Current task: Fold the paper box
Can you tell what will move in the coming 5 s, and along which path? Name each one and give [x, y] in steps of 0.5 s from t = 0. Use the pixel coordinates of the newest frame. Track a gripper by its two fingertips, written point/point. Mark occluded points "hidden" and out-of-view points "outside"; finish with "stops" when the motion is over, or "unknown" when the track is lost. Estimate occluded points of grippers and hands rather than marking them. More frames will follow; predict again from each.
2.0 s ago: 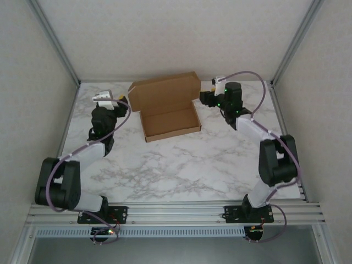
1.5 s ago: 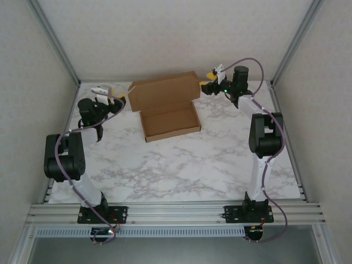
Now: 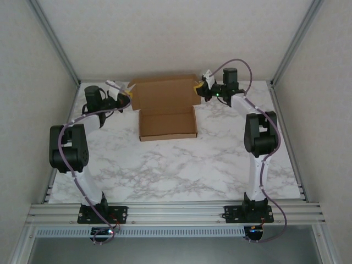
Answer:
brown cardboard box: [166, 107] [166, 109] [165, 110] [165, 112] [167, 116] [168, 123] [167, 127] [167, 131] [167, 133] stops
robot's left gripper: [132, 95]/[132, 95] [132, 97]/[132, 97] [132, 96]/[132, 96] [134, 97]/[134, 97] [135, 105]/[135, 105] [139, 114]/[139, 114] [138, 122]/[138, 122] [137, 130]/[137, 130] [136, 133]/[136, 133] stops
robot's right gripper: [194, 88]/[194, 88] [197, 95]/[199, 92] [198, 95]/[200, 92] [195, 94]/[195, 94] [194, 99]/[194, 99] [196, 106]/[196, 106] [195, 112]/[195, 112] [194, 121]/[195, 121] [193, 126]/[200, 126] [204, 135]/[212, 135] [216, 118]/[223, 120]

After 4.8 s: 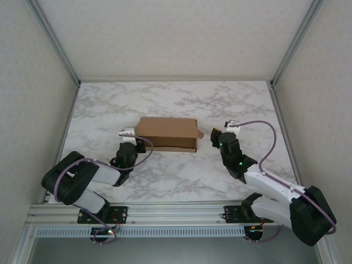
robot's left gripper: [138, 133]/[138, 133] [138, 134]/[138, 134] [135, 137]/[142, 137] [130, 139]/[137, 137] [108, 130]/[119, 123] [136, 120]/[145, 118] [146, 128]/[147, 127] [145, 127]/[146, 126] [140, 113]/[147, 110] [142, 117]/[148, 116] [141, 115]/[144, 114]
robot's right gripper: [217, 129]/[226, 131] [191, 106]/[198, 107] [181, 128]/[187, 129] [181, 129]/[187, 130] [181, 135]/[187, 136] [181, 135]/[187, 136] [180, 136]/[188, 136] [182, 135]/[190, 135] [193, 130]/[206, 132] [194, 133]/[207, 140] [192, 129]/[202, 138]

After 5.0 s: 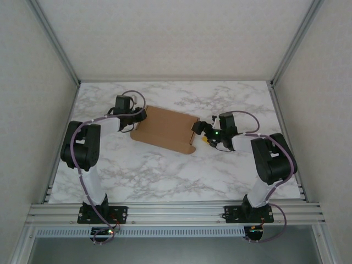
robot's left gripper: [141, 115]/[144, 114] [140, 114]/[143, 113] [140, 114]/[142, 113] [135, 117]/[140, 114] [146, 122]/[154, 127] [156, 132]/[161, 142] [156, 129]/[161, 138] [157, 128]/[161, 137] [160, 130]/[163, 143] [157, 129]/[161, 142] [154, 123]/[158, 132]
robot's right gripper: [191, 129]/[201, 138] [187, 128]/[196, 138] [182, 124]/[188, 132] [183, 122]/[186, 128] [183, 122]/[187, 128] [183, 122]/[187, 128] [181, 124]/[184, 129] [182, 124]/[185, 130] [183, 127]/[185, 134] [183, 126]/[185, 134] [183, 121]/[184, 132]

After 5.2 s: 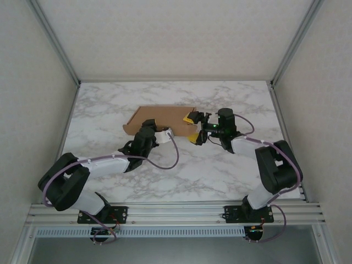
brown cardboard box: [162, 122] [164, 122] [169, 143] [173, 144] [176, 144] stops
robot's left gripper: [154, 121]/[158, 129] [158, 119]/[160, 129] [162, 138]/[162, 148] [170, 137]/[170, 148] [172, 135]/[173, 148] [171, 126]/[174, 147] [168, 119]/[172, 141] [136, 98]/[156, 113] [124, 116]/[139, 127] [125, 125]/[136, 137] [127, 125]/[135, 138]
robot's right gripper: [184, 119]/[186, 135] [214, 116]/[226, 128] [197, 111]/[202, 113] [171, 140]/[174, 141] [171, 143]/[175, 144] [170, 136]/[177, 137] [170, 129]/[180, 129] [185, 112]/[196, 109] [206, 131]/[213, 122] [216, 140]/[223, 133] [219, 149]/[227, 142]

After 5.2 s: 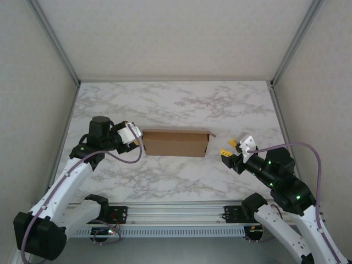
brown cardboard box: [176, 143] [176, 143] [176, 143] [177, 143] [179, 142] [178, 140] [178, 138] [178, 137] stops
robot's left gripper: [131, 127]/[138, 139] [134, 127]/[139, 136] [136, 127]/[139, 132] [140, 131]/[141, 131] [142, 130]/[143, 130] stops
robot's right gripper: [220, 149]/[228, 142] [220, 151]/[227, 144] [220, 151]/[226, 145] [219, 152]/[226, 145] [215, 148]/[222, 140] [215, 128]/[223, 120] [212, 129]/[218, 119] [213, 130]/[218, 123] [212, 129]/[212, 127] [212, 129]/[214, 125] [212, 124]/[214, 121]

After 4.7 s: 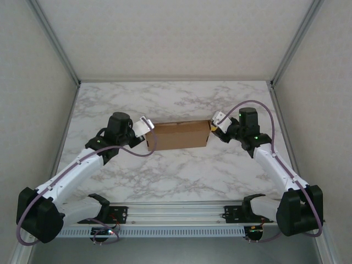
brown cardboard box: [178, 135] [179, 135] [179, 131] [179, 129] stops
robot's left gripper: [142, 127]/[142, 127] [142, 127]/[143, 128] [145, 128]/[145, 128] [148, 125]/[149, 125] [149, 118]/[149, 119] [148, 117]/[149, 117] [146, 117]/[146, 117] [147, 117]/[147, 117] [147, 117]/[147, 117] [148, 121]/[148, 121] [149, 123]/[149, 123]
robot's right gripper: [212, 128]/[215, 124] [211, 124]/[213, 122] [210, 119]/[210, 119] [210, 114]/[210, 114] [209, 112]/[209, 112] [209, 113]/[209, 113] [209, 113]/[209, 113] [209, 114]/[209, 114] [209, 114]/[209, 114] [211, 118]/[211, 118] [211, 119]/[212, 118]

